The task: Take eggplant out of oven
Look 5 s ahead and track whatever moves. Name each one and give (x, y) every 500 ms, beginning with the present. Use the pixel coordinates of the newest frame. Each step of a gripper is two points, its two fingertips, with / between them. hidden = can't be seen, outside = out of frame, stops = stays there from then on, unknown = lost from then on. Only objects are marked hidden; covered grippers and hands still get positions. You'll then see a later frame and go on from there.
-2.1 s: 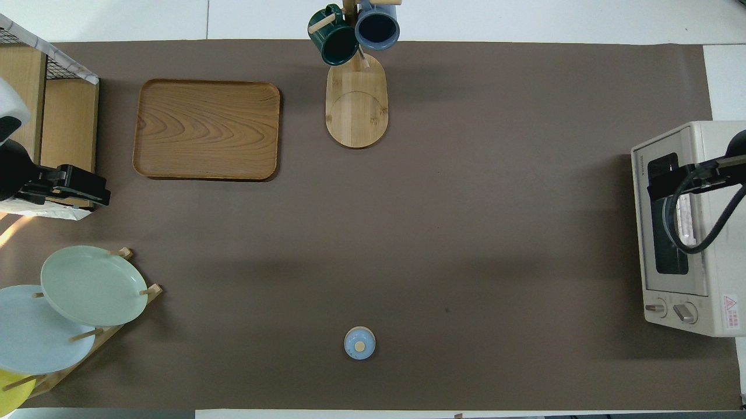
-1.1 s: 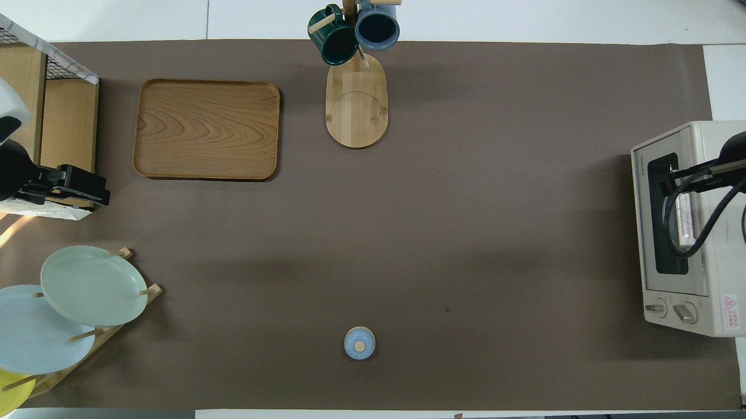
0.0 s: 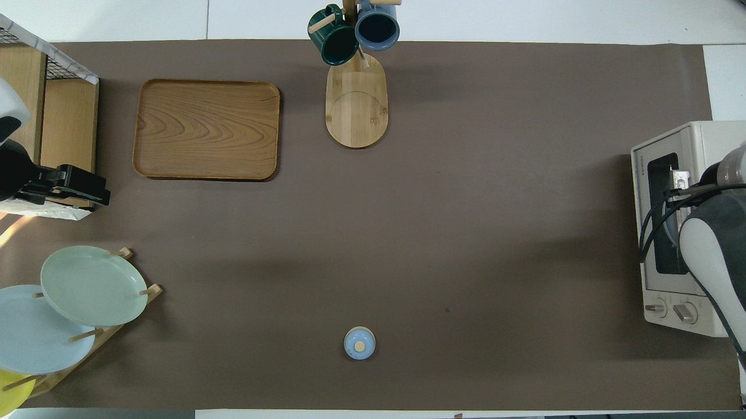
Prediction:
toaster oven door: (670, 213) (665, 213) (641, 214) (614, 217) (608, 218) stops
light blue plate: (703, 215) hidden hidden hidden hidden hidden hidden hidden (653, 211) (647, 206) hidden
robot's right gripper: (684, 200)/(683, 200) (667, 202)/(667, 202) (623, 204)/(623, 204) (572, 207)/(571, 207) (562, 211)/(562, 211) (557, 214)/(556, 214) (593, 206)/(575, 208) (615, 213)/(591, 217) (617, 219)/(594, 224) (608, 218)/(606, 219) (491, 214)/(490, 214)

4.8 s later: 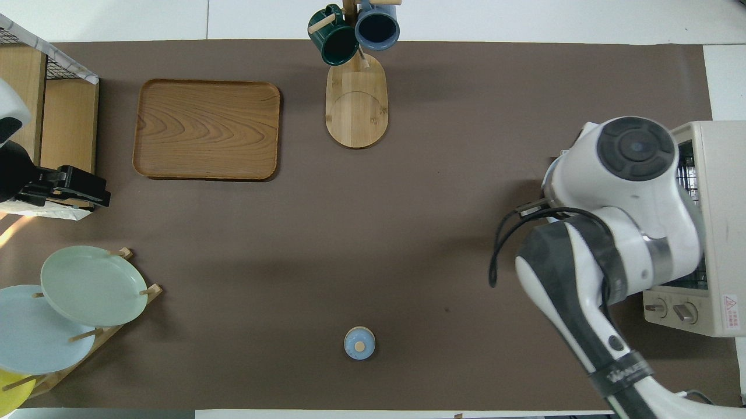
toaster oven door: (604, 219) (604, 219) (604, 219) (604, 219) (604, 219) (604, 219) (604, 219) (604, 219) (618, 216) (653, 213) (668, 213)
light blue plate: hidden (438, 212) (364, 216) (351, 216) stops
dark purple eggplant: hidden (455, 208) (382, 215) hidden (365, 218) stops
robot's left gripper: (102, 198)/(41, 198) (102, 198)/(41, 198) (103, 197)/(42, 197) (104, 195)/(43, 195) (110, 191)/(50, 193) (215, 194)/(160, 196) (328, 212)/(281, 209) (373, 221)/(331, 216) (377, 226)/(338, 220) (376, 231)/(341, 226) (367, 229)/(349, 226)
robot's right gripper: (547, 211)/(545, 212) (395, 225)/(393, 225) (326, 224)/(325, 224) (319, 210)/(307, 209) (419, 185)/(419, 185) (537, 203)/(537, 203) (552, 220)/(552, 220) (560, 218)/(560, 218) (586, 212)/(585, 212) (656, 202)/(655, 202) (688, 214)/(687, 214)

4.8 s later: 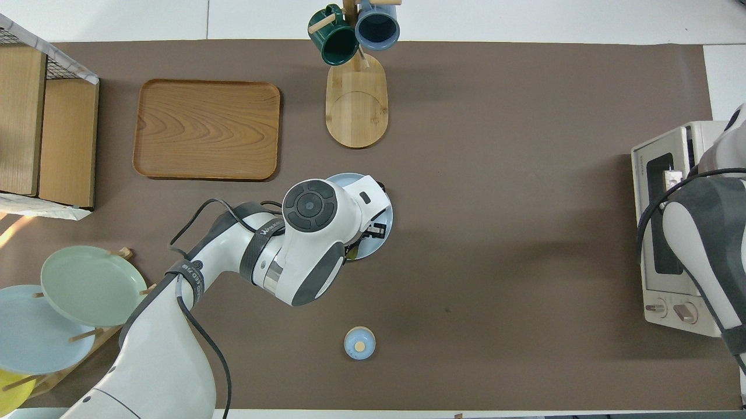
dark purple eggplant: (365, 218) (357, 211) (319, 182) (232, 139) (196, 125) (203, 125) stops
robot's left gripper: (368, 229)/(348, 226) (363, 227)/(350, 225) (321, 186)/(307, 186) (232, 142)/(218, 144) (203, 135)/(190, 137) (210, 134)/(198, 135) (213, 135)/(194, 136) (171, 119)/(127, 125) (104, 142)/(48, 152) (82, 202)/(18, 211) (102, 211)/(39, 217)
robot's right gripper: (678, 208)/(678, 208) (705, 222)/(704, 223) (712, 204)/(680, 213) (686, 190)/(630, 206) (693, 192)/(634, 203) (691, 197)/(631, 208) (698, 197)/(637, 207) (713, 196)/(652, 205) stops

